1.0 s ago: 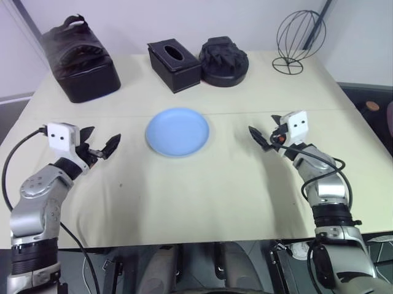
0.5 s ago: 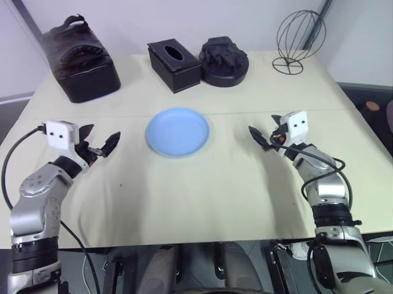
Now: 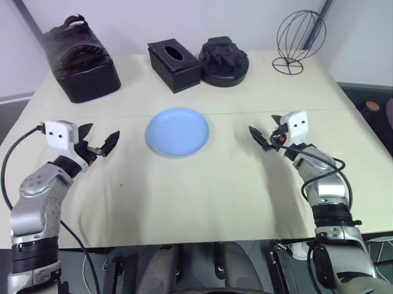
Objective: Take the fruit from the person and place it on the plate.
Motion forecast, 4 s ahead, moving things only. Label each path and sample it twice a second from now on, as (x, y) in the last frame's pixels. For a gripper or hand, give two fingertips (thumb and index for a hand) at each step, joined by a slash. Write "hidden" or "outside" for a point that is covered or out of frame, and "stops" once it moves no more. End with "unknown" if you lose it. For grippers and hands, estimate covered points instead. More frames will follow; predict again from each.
orange fruit: hidden (369, 85) (198, 79) (154, 85) (150, 89) (149, 91) (154, 94) (173, 117) (176, 124)
left gripper: (93, 123)/(119, 130) (93, 124)/(119, 130) (93, 124)/(119, 130) (91, 125)/(118, 132) (97, 113)/(123, 124) (137, 85)/(161, 99) (146, 87)/(168, 100) (169, 105)/(184, 122) (171, 101)/(187, 118)
right gripper: (271, 115)/(249, 126) (271, 115)/(249, 126) (271, 116)/(249, 127) (264, 116)/(243, 127) (242, 115)/(226, 130) (241, 116)/(224, 132) (244, 119)/(226, 134) (243, 122)/(224, 136) (245, 124)/(226, 137)
human hand: outside (357, 92)/(364, 86) (191, 66)/(193, 77) (148, 69)/(152, 83) (144, 73)/(150, 86) (144, 75)/(151, 89) (187, 77)/(196, 92) (360, 104)/(367, 107) outside

